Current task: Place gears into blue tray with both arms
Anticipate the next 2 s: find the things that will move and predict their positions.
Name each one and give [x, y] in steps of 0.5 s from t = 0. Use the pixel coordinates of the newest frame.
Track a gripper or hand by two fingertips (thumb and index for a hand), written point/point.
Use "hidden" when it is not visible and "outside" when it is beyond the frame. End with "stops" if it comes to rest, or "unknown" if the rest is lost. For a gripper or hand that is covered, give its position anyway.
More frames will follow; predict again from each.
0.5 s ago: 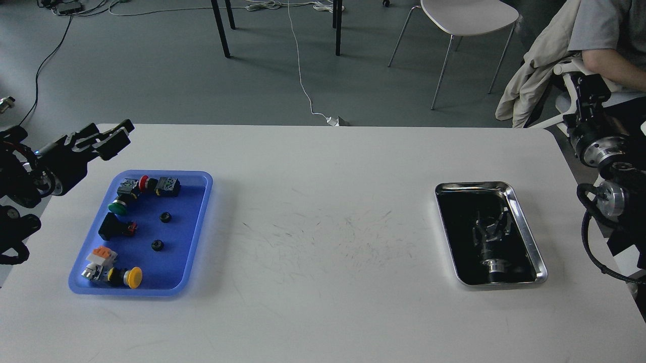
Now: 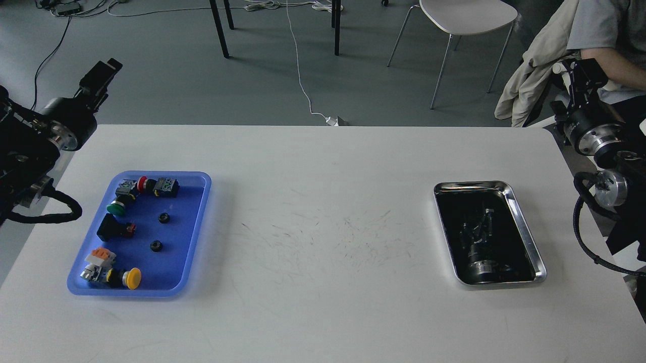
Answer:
left black robot hand: [105, 95]/[118, 64] [139, 57]/[117, 12] [184, 59]/[157, 16] [206, 74]/[177, 32] [218, 82]/[188, 41]
right black robot hand: [554, 103]/[557, 66] [507, 96]/[536, 53] [496, 96]/[527, 54] [492, 98]/[526, 58] [491, 100]/[526, 61]
robot's left gripper: [112, 61]/[103, 91] [112, 14]/[138, 54] [156, 22]/[184, 60] [188, 48]/[218, 83] unknown
robot's right gripper: [566, 60]/[552, 98] [538, 53]/[509, 91] [525, 54]/[497, 92] [523, 62]/[490, 99] unknown

